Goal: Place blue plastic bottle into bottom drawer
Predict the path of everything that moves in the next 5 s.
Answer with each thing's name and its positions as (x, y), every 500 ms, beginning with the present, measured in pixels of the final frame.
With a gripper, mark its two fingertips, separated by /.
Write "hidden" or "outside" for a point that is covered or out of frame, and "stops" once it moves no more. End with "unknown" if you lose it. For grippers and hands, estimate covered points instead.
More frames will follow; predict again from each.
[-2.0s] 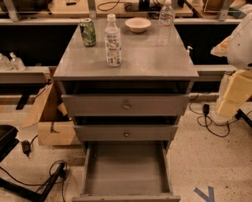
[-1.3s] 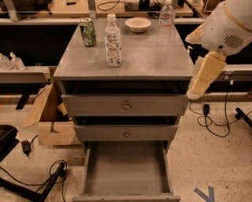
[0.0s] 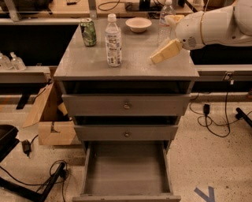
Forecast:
robot gripper with yellow fingers: (151, 61)/(166, 18) (146, 60)/(161, 18) (132, 54)/(149, 17) (116, 48)/(134, 17) (108, 47)/(126, 21) (103, 42)/(115, 27) (101, 41)/(109, 29) (101, 40)/(107, 30) stops

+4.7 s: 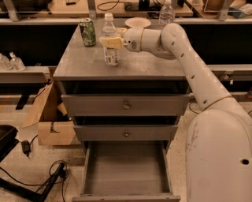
clear plastic bottle with white label: (110, 40) (110, 36) (111, 24) (120, 7) (136, 2) (149, 15) (162, 58) (170, 89) (162, 101) (143, 123) (135, 134)
robot gripper with yellow fingers: (100, 40)/(107, 30) (100, 37)/(107, 26) (100, 26)/(107, 15) (108, 7)/(115, 0) (122, 1)/(129, 0) (134, 16)/(144, 11) (148, 62)/(159, 44) (156, 90)/(166, 75) (149, 103)/(159, 88) (132, 125)/(141, 110) (125, 137)/(133, 121)

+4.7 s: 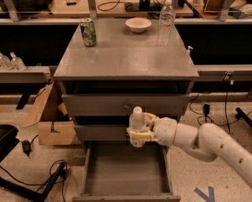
clear plastic bottle with white label: (138, 128) (133, 136) (130, 140) (124, 144) (115, 149) (113, 151) (111, 152) (108, 156) (104, 162) (107, 164) (108, 165)
robot gripper with yellow fingers: (128, 131)/(136, 115) (124, 140)/(132, 124) (121, 143)/(129, 129) (116, 146)/(124, 132) (108, 151)/(115, 140) (107, 153)/(114, 141) (105, 155)/(112, 143) (102, 159)/(108, 147) (98, 164)/(104, 153) (101, 166)/(107, 155) (102, 166)/(107, 155)

